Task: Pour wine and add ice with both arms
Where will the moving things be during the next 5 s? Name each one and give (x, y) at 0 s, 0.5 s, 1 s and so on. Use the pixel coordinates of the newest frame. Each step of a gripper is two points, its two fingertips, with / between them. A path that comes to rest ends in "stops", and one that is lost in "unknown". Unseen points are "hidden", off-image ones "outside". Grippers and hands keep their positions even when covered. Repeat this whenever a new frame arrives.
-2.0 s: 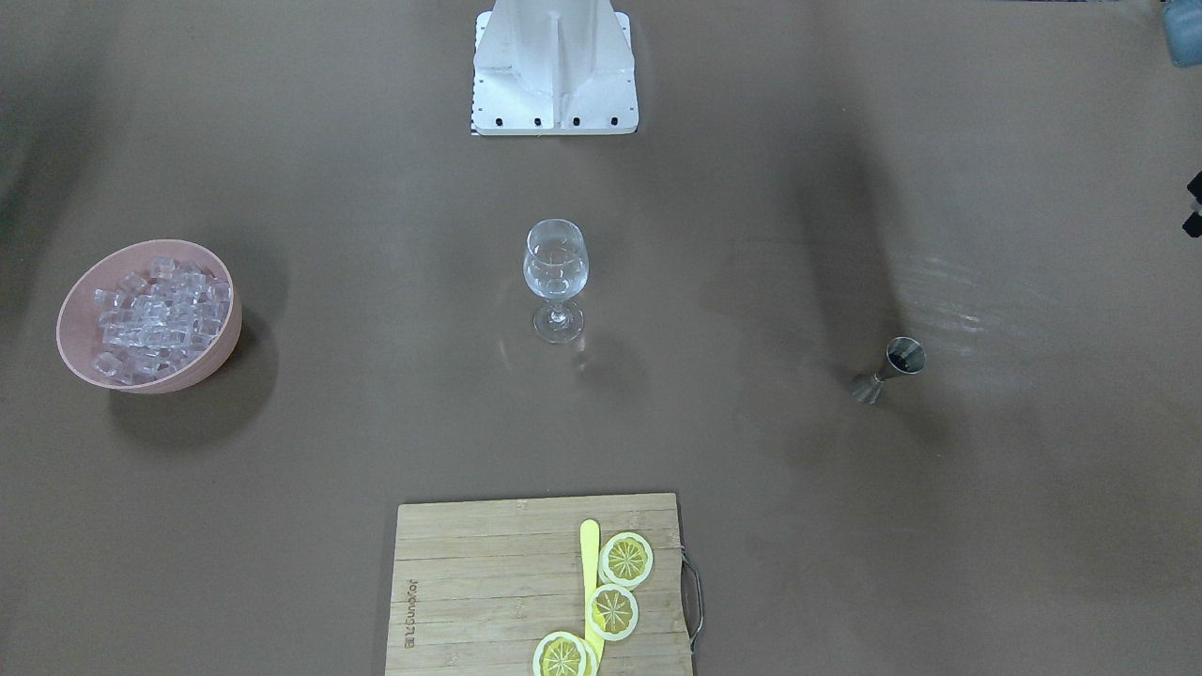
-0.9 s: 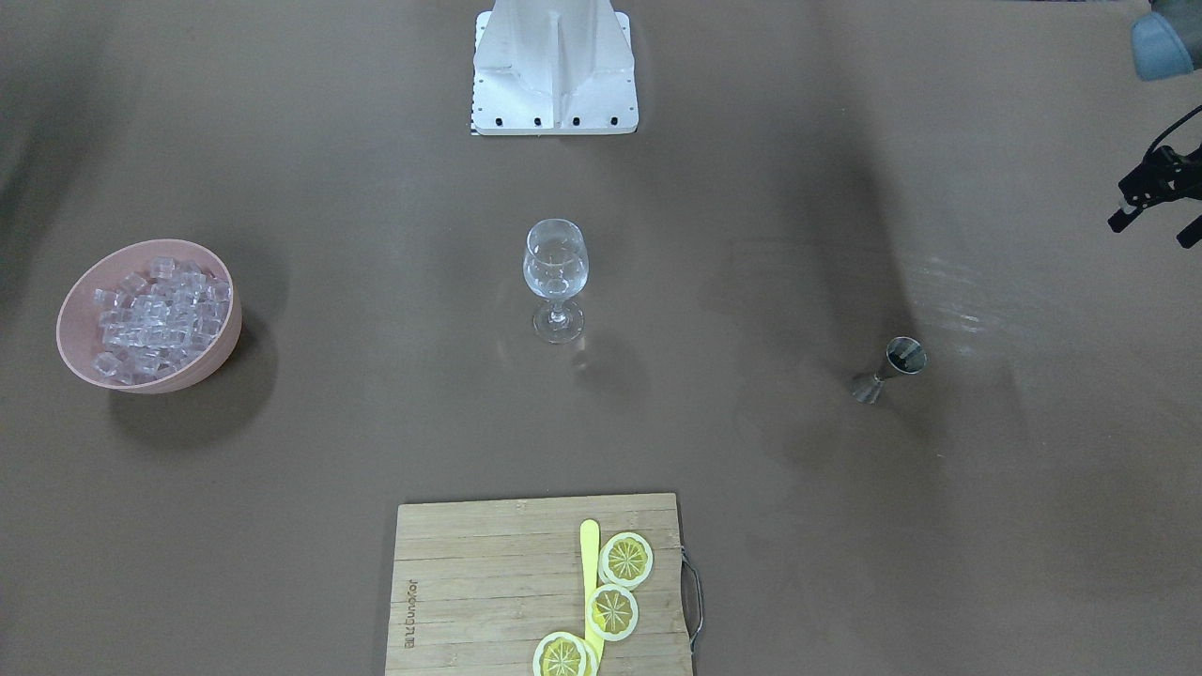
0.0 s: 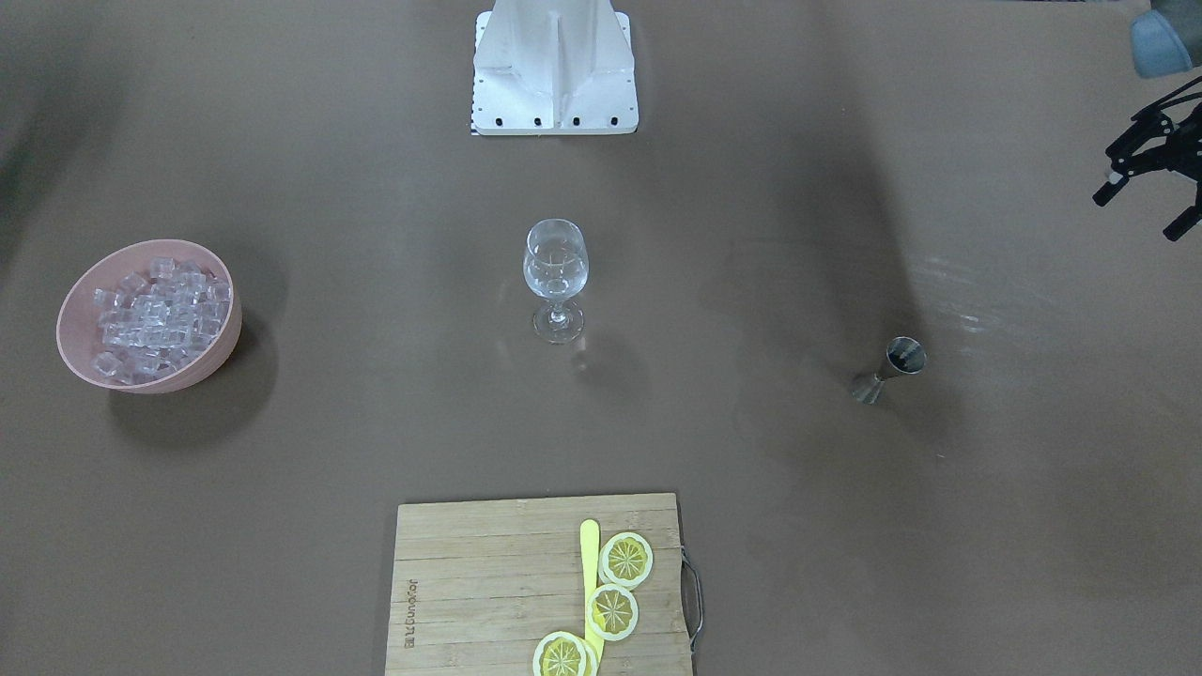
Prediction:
robot's left gripper: (1166, 238)/(1100, 206) (1155, 247)/(1084, 203) (1113, 304)/(1035, 261) (1024, 325)/(950, 283) (969, 354)/(903, 313) (941, 365)/(880, 324) (915, 370)/(858, 329) (919, 378)/(860, 340) (922, 381)/(860, 348) (899, 375)/(839, 343) (894, 378)/(834, 345)

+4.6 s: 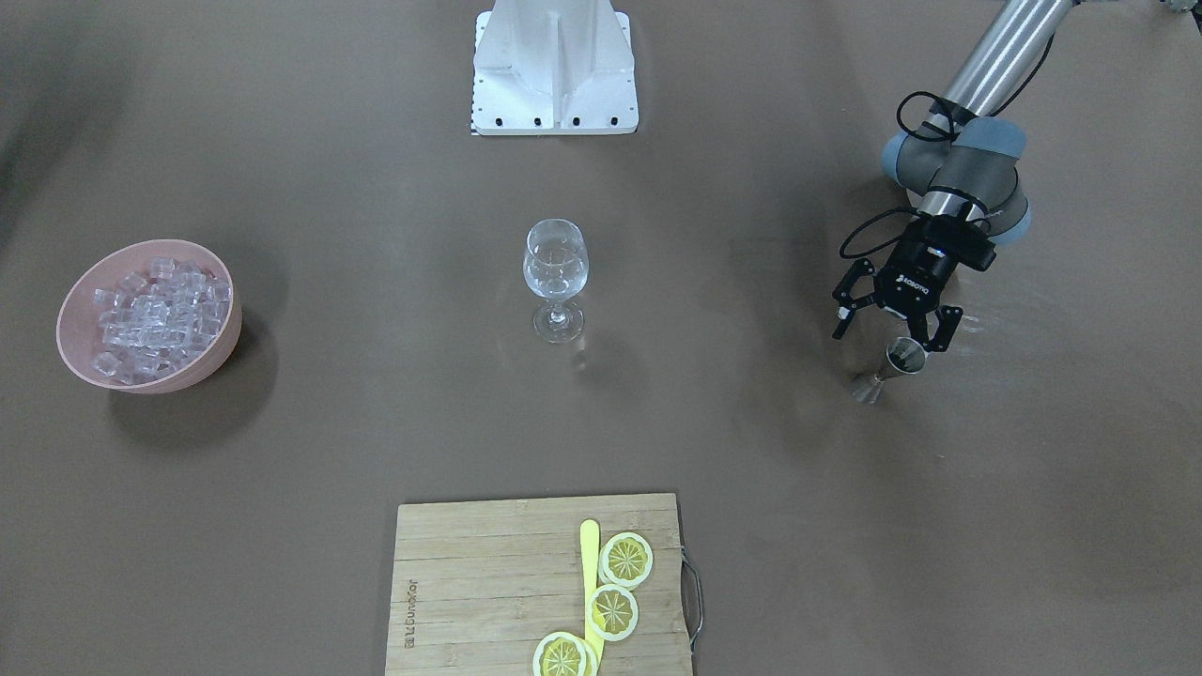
steel jigger: (890, 370) (890, 370) (890, 370) (890, 370) (890, 370) (861, 363) (832, 355) (800, 342) (755, 302) (717, 273) (689, 259)
robot's left gripper: (898, 375)/(838, 343) (896, 379)/(835, 346) (920, 386)/(856, 357) (925, 392)/(859, 367) (915, 398)/(858, 376) (894, 397)/(874, 388) (870, 393)/(852, 384) (785, 379)/(770, 369) (732, 336)/(716, 324) (692, 298)/(679, 285) (676, 291)/(665, 278)

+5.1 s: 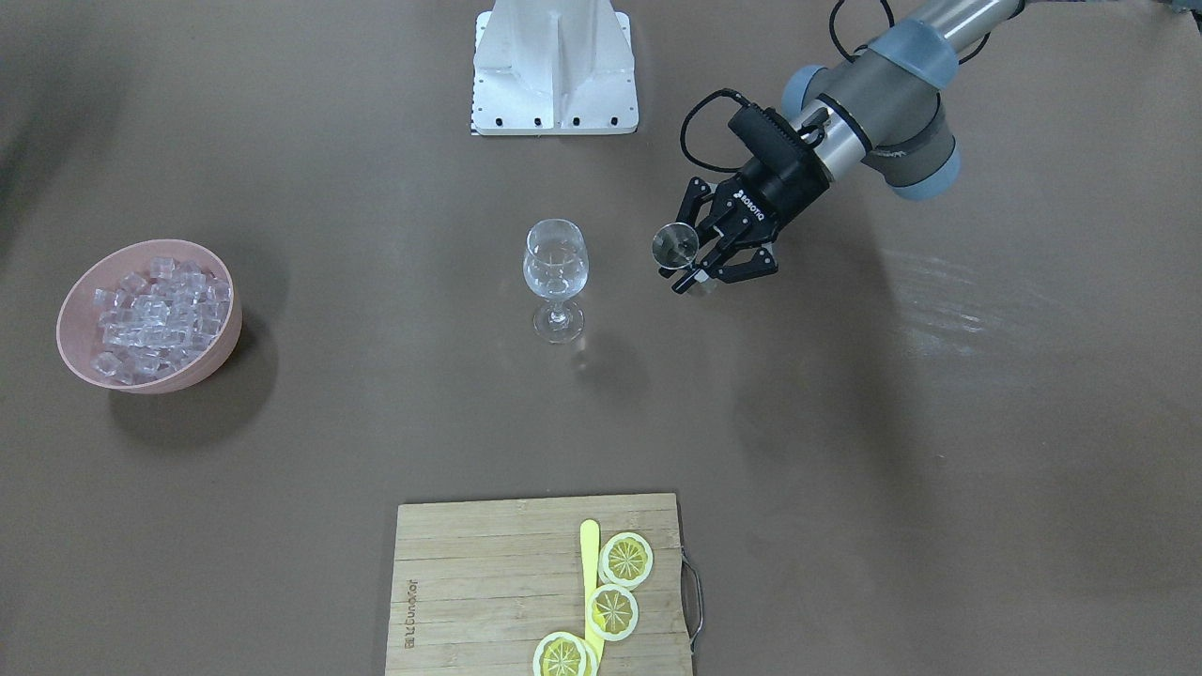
steel jigger: (682, 255) (666, 256) (649, 257) (636, 256) (625, 255) (614, 253) (607, 252) (609, 255) (611, 258) (604, 252) (588, 237)
robot's left gripper: (674, 293)/(663, 279) (659, 296)/(649, 284) (643, 296)/(633, 284) (627, 293)/(618, 285) (610, 285)/(603, 279) (597, 282)/(592, 278) (600, 287)/(596, 285) (603, 292)/(601, 292) (607, 293)/(606, 295) (601, 290)/(603, 292) (579, 269)/(577, 270)

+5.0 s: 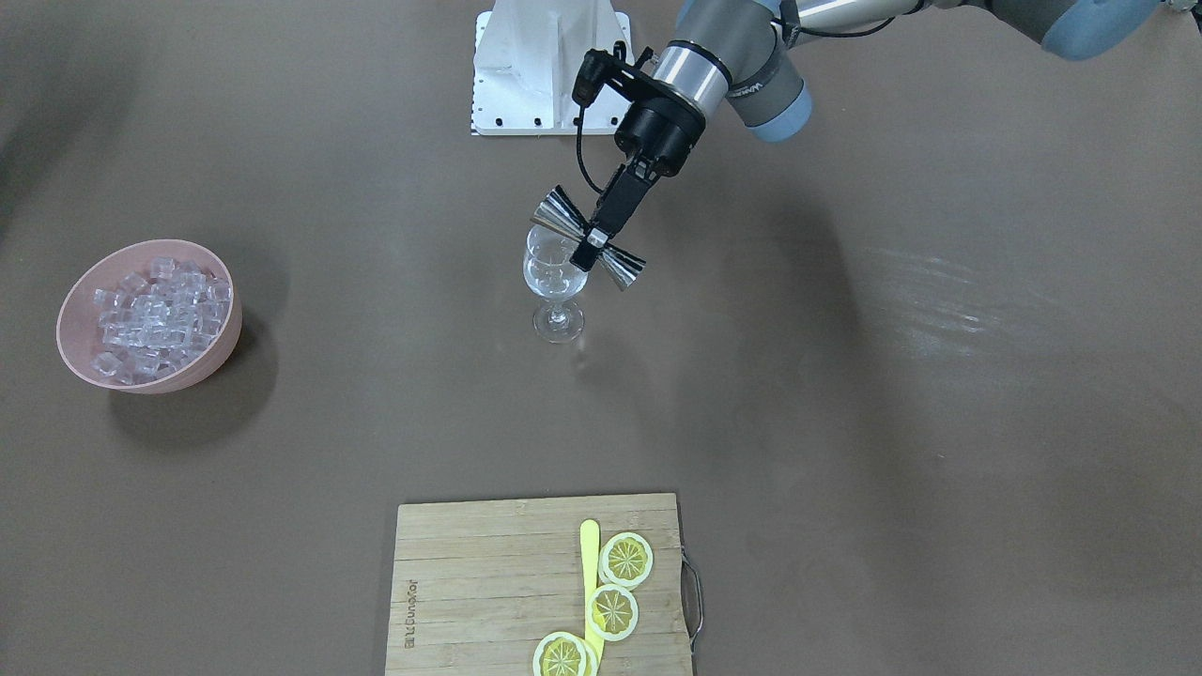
steel jigger: (586, 237) (634, 238) (682, 240) (780, 252) (898, 269) (978, 290) (1010, 317) (1007, 322) (1003, 326) (996, 329) (985, 330)
robot's left gripper: (579, 270)/(577, 271) (591, 260)/(585, 259) (663, 273)/(651, 269) (790, 301)/(773, 296) (906, 305)/(889, 300) (987, 322)/(970, 318) (1006, 349)/(991, 347) (1007, 360)/(991, 359) (1002, 359)/(986, 357) (993, 359)/(977, 357) (979, 358)/(964, 356)

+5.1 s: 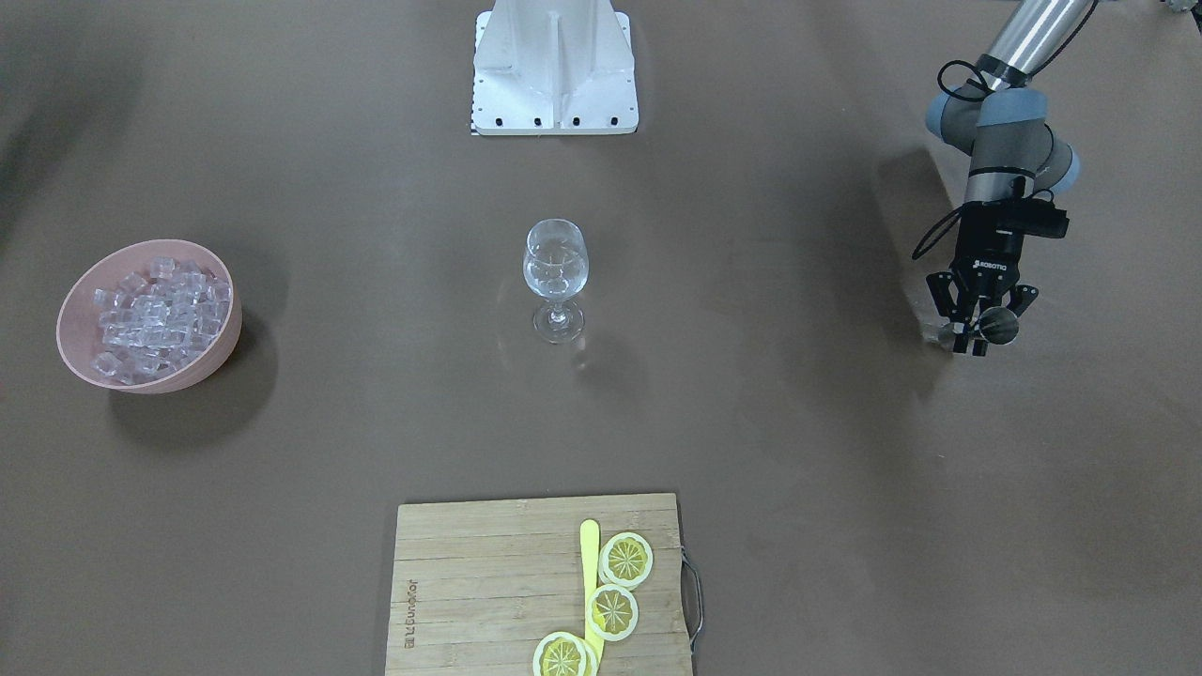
robot's left gripper: (977, 358)/(961, 355) (977, 356)/(957, 353) (1002, 349)/(937, 337) (1020, 325)/(956, 309) (1029, 281)/(969, 259) (1076, 277)/(1018, 250) (1150, 295)/(1097, 273) (1165, 304)/(1125, 292) outside/(1162, 336) outside/(1190, 355) outside/(1195, 356)
robot's right gripper: outside outside outside outside outside outside outside (22, 287)/outside (158, 309)/(77, 329) (192, 307)/(120, 324) (184, 311)/(129, 323)

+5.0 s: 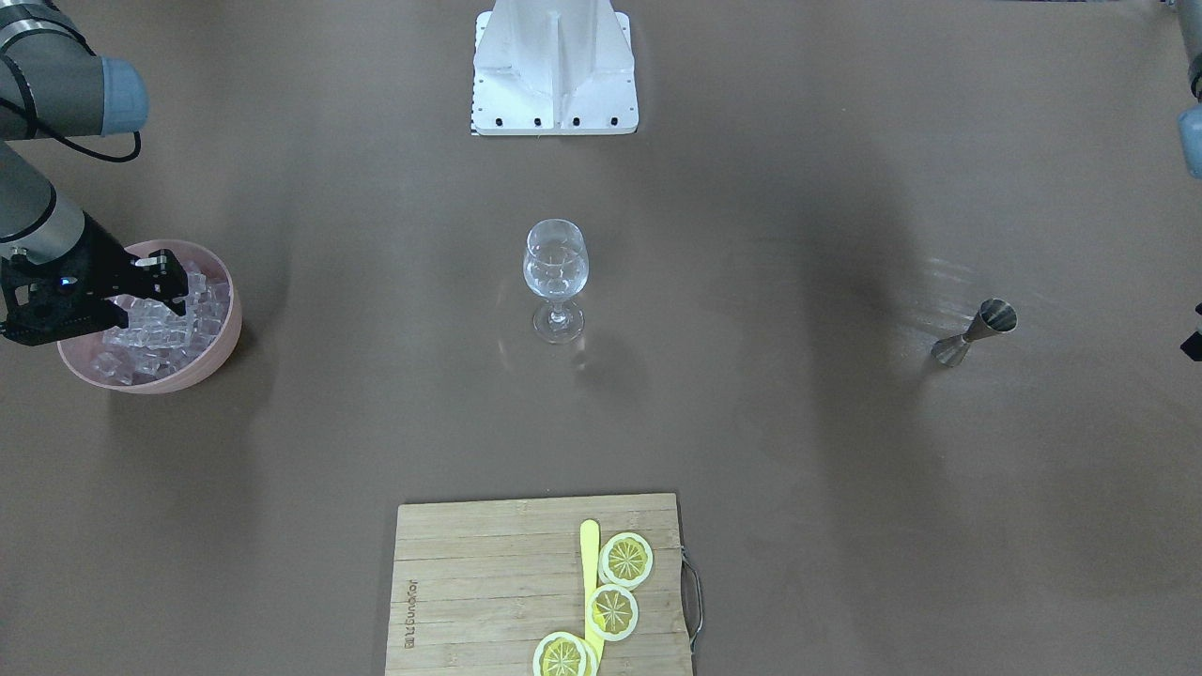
clear ice cube: (154, 312) (158, 308) (161, 304) (226, 294) (369, 274) (456, 265) (522, 260) (557, 261) (556, 268) stops
robot's left gripper: outside/(1195, 356) outside outside outside outside outside outside outside stops
robot's right gripper: (185, 311)/(129, 323) (173, 316)/(139, 322) (168, 311)/(147, 315) (223, 298)/(201, 303) (380, 276)/(357, 280) (529, 279)/(505, 281) (575, 264)/(553, 266) (571, 260)/(549, 262) (572, 252)/(548, 255) (589, 237)/(525, 244) (450, 244)/(365, 258)

